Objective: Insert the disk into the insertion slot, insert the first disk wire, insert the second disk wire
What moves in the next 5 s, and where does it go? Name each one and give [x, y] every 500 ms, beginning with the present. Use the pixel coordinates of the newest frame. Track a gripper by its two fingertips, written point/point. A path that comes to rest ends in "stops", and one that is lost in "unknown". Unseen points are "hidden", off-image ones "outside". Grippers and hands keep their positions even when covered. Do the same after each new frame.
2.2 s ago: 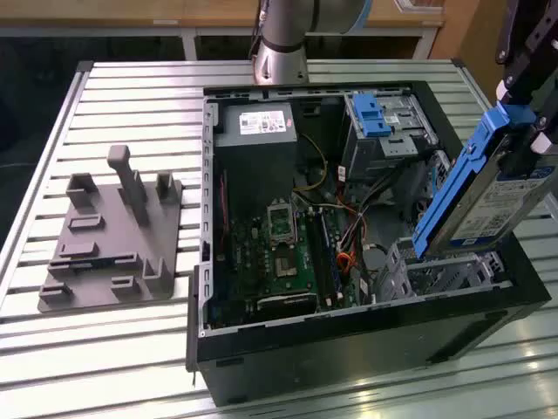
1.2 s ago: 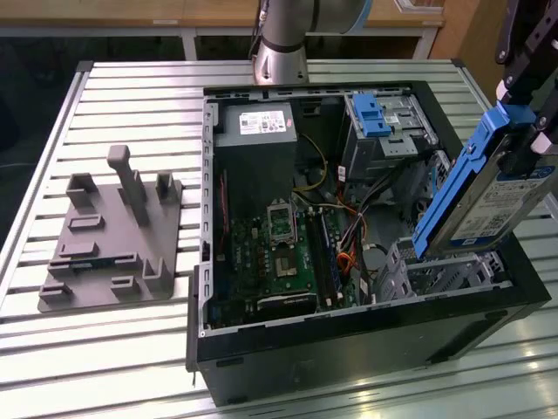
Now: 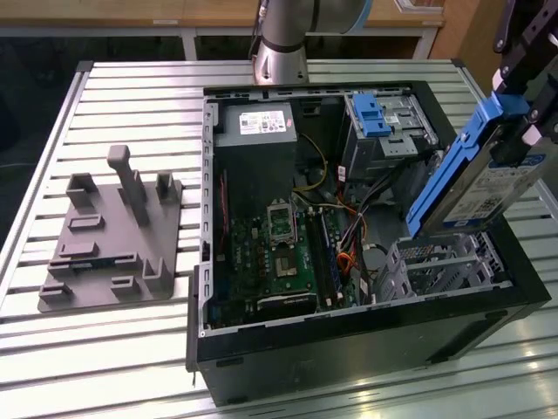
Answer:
hard disk in blue caddy: [492, 170] [491, 169] [492, 169] [493, 169] [495, 170] [497, 170] [495, 173] [493, 178] [489, 180] [487, 183] [484, 184]
gripper: [483, 116]/[499, 138] [482, 115]/[499, 137] [483, 115]/[500, 137] [487, 115]/[504, 137] [489, 115]/[507, 137] [490, 116]/[507, 138] [489, 120]/[506, 141] [486, 125]/[503, 146] [481, 128]/[498, 149] [480, 131]/[497, 152] [476, 132]/[492, 152]

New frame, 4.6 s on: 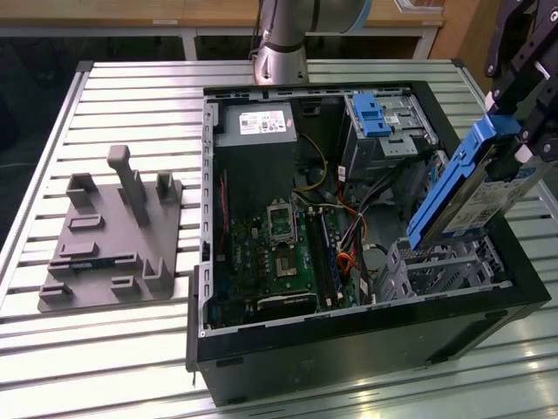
hard disk in blue caddy: [487, 183] [483, 184] [481, 185] [479, 186] [478, 188] [477, 189] [475, 190] [474, 193] [473, 195] [472, 197] [470, 200]
gripper: [480, 131]/[496, 152] [475, 132]/[492, 152] [472, 135]/[488, 154] [469, 138]/[485, 157] [467, 140]/[483, 158] [468, 140]/[484, 159] [468, 141]/[484, 160] [469, 144]/[485, 163] [468, 146]/[484, 165] [467, 148]/[482, 167] [466, 150]/[481, 169]

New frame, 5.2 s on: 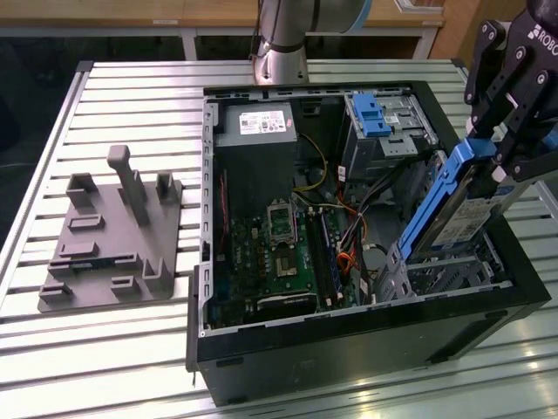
hard disk in blue caddy: [470, 201] [467, 205] [464, 211] [461, 217] [457, 224] [437, 249] [413, 278] stops
gripper: [465, 151]/[481, 170] [464, 155]/[479, 173] [461, 159]/[476, 178] [459, 165]/[474, 183] [456, 172]/[471, 190] [454, 179]/[468, 198] [451, 179]/[469, 202] [449, 174]/[473, 206] stops

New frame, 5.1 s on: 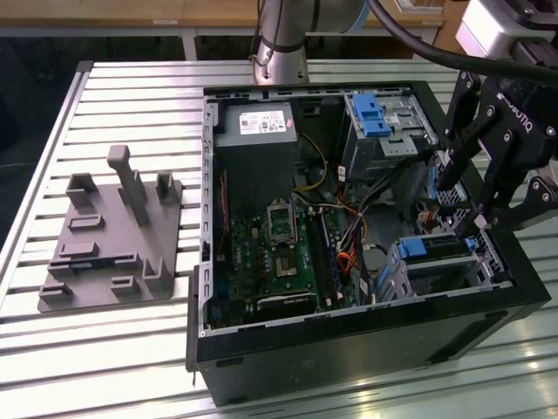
gripper: [448, 175]/[472, 207] [448, 175]/[470, 207] [444, 169]/[465, 200] [447, 163]/[468, 192] [453, 160]/[474, 188] [455, 160]/[476, 188] [453, 156]/[474, 182] [451, 156]/[472, 181] [450, 161]/[469, 187] [456, 165]/[476, 190] [454, 171]/[473, 195]

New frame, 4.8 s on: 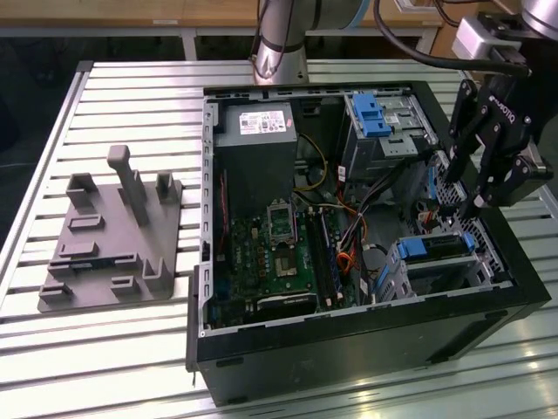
gripper: [455, 169]/[474, 193] [454, 176]/[470, 196] [454, 180]/[468, 196] [450, 177]/[464, 192] [452, 181]/[466, 196] [450, 181]/[464, 197] [450, 182]/[463, 197] [449, 181]/[462, 197] [450, 183]/[460, 194] stops

